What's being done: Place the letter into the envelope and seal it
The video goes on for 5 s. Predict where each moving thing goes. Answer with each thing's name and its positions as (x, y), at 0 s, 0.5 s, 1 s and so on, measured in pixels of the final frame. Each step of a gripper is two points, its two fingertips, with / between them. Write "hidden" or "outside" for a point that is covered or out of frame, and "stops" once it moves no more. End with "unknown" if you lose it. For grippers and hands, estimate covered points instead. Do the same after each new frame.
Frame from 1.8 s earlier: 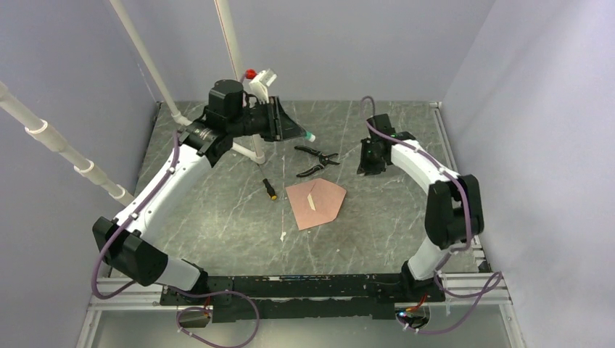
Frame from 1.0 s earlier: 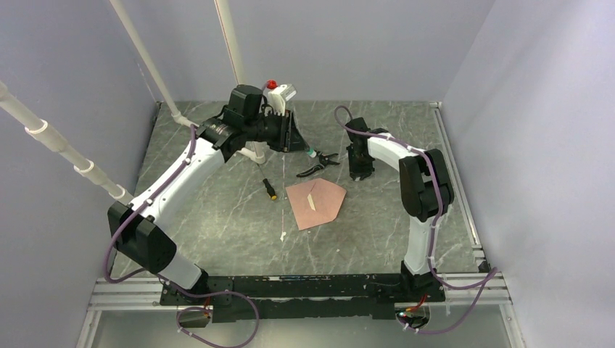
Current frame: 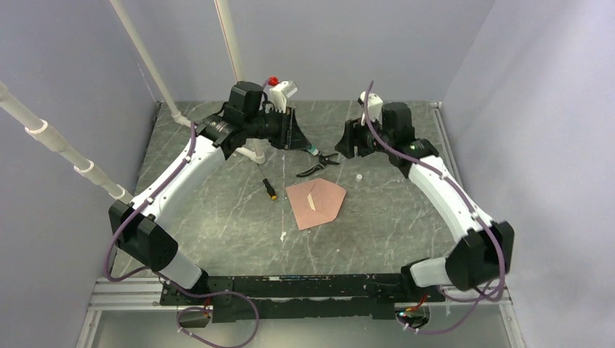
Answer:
green and white glue stick: (310, 150) (312, 150) (313, 151) (311, 134) (308, 122) (307, 143) (307, 148) hidden hidden hidden hidden
robot's left gripper: (307, 144)/(310, 145) (313, 143)/(316, 144) (315, 146)/(317, 147) (314, 130)/(317, 132) (315, 120)/(318, 122) (316, 140)/(315, 145) (315, 141)/(315, 145) (304, 138)/(306, 143) (295, 135)/(297, 141) (292, 133)/(295, 138) (290, 130)/(295, 140)
robot's right gripper: (336, 148)/(350, 143) (313, 165)/(321, 151) (314, 153)/(315, 151) (308, 141)/(310, 139) (303, 133)/(310, 128) (312, 129)/(320, 117) (306, 129)/(314, 121) (293, 128)/(303, 128) (293, 132)/(304, 132) (288, 130)/(294, 131) (294, 132)/(297, 133)

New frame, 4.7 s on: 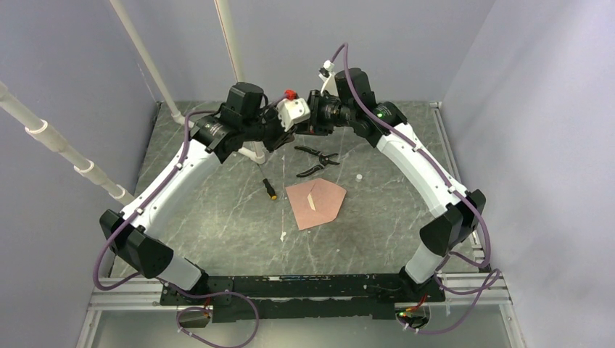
green and white glue stick: hidden hidden (297, 137) (300, 144) (303, 151) (305, 155) (307, 150) (304, 149) (302, 149) (303, 152) (297, 134)
robot's left gripper: (291, 133)/(294, 138) (290, 132)/(296, 143) (293, 137)/(297, 144) (298, 142)/(300, 147) (304, 154)/(305, 159) (305, 161)/(305, 165) (306, 156)/(306, 161) (297, 131)/(299, 136) (299, 154)/(300, 159) (302, 157)/(302, 161) (292, 136)/(295, 140)
robot's right gripper: (290, 130)/(293, 131) (300, 132)/(303, 134) (301, 133)/(304, 134) (301, 134)/(307, 136) (311, 151)/(318, 139) (311, 153)/(314, 142) (308, 144)/(309, 143) (305, 120)/(307, 120) (305, 149)/(311, 135) (306, 146)/(307, 145) (302, 126)/(303, 126)

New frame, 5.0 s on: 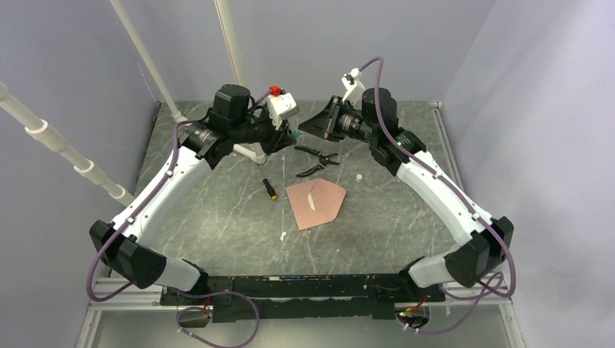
green and white glue stick: (297, 134) (301, 148) (301, 157) (298, 146) (297, 151) (298, 159) (298, 155) (296, 141) (296, 138) (297, 143) (296, 143)
robot's left gripper: (293, 136)/(295, 140) (297, 153)/(299, 157) (299, 160)/(300, 165) (293, 146)/(295, 150) (295, 151)/(297, 155) (298, 163)/(298, 167) (298, 164)/(298, 168) (292, 143)/(294, 148) (290, 138)/(292, 142) (295, 145)/(296, 150) (293, 142)/(294, 146)
robot's right gripper: (302, 126)/(304, 127) (305, 148)/(315, 141) (303, 154)/(306, 149) (300, 137)/(302, 137) (294, 140)/(305, 136) (303, 157)/(306, 150) (301, 155)/(302, 153) (297, 134)/(299, 134) (291, 126)/(306, 131) (301, 137)/(306, 138) (303, 135)/(304, 136)

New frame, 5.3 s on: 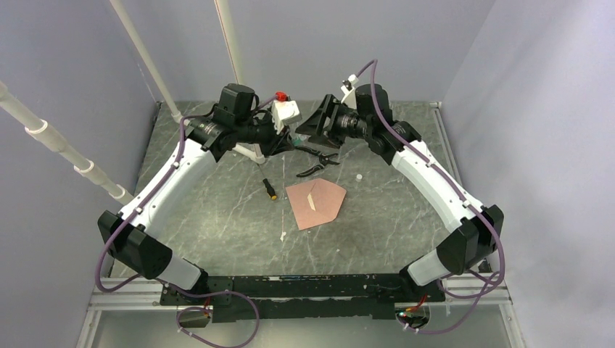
green and white glue stick: (295, 142) (293, 143) (294, 143) (294, 143) (294, 142) (294, 140) (294, 141) (300, 139) (321, 150) hidden hidden
robot's left gripper: (293, 142)/(294, 147) (293, 143)/(294, 148) (283, 135)/(291, 149) (286, 134)/(294, 150) (292, 138)/(295, 146) (293, 142)/(294, 145) (292, 142)/(294, 147) (283, 133)/(293, 151) (280, 146)/(288, 152) (295, 179)/(296, 179) (297, 193)/(297, 193)
robot's right gripper: (297, 131)/(308, 139) (292, 141)/(296, 142) (297, 136)/(301, 138) (295, 137)/(298, 138) (294, 135)/(296, 137) (292, 134)/(297, 137) (290, 138)/(293, 139) (301, 134)/(304, 135) (323, 150)/(328, 150) (313, 188)/(317, 186) (306, 193)/(311, 191)

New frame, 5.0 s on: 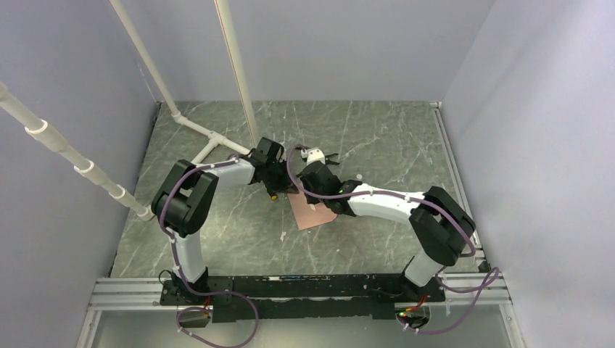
robot's right gripper: (307, 192)/(311, 190) (303, 197)/(308, 195) (301, 203)/(305, 200) (302, 205)/(306, 202) (299, 201)/(303, 199) (301, 207)/(306, 205) (302, 197)/(306, 195) (302, 202)/(306, 200) (301, 205)/(305, 203) (302, 199)/(306, 197) (303, 207)/(307, 205)

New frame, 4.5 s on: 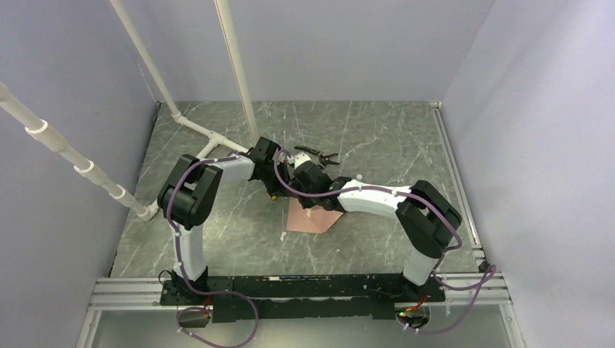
robot's left gripper: (297, 196)/(297, 196) (298, 196)/(298, 196) (298, 196)/(298, 196) (297, 196)/(297, 196) (297, 195)/(297, 195) (297, 195)/(297, 195) (297, 195)/(297, 195) (295, 190)/(296, 190) (294, 174)/(302, 172) (285, 184)/(299, 181) (285, 185)/(297, 182)
robot's right gripper: (302, 200)/(306, 197) (303, 208)/(306, 205) (301, 204)/(305, 201) (302, 198)/(306, 196) (300, 206)/(304, 203) (303, 204)/(307, 202) (303, 197)/(307, 195) (328, 175)/(332, 175) (344, 180)/(347, 183) (326, 168)/(328, 172) (322, 173)/(325, 177)

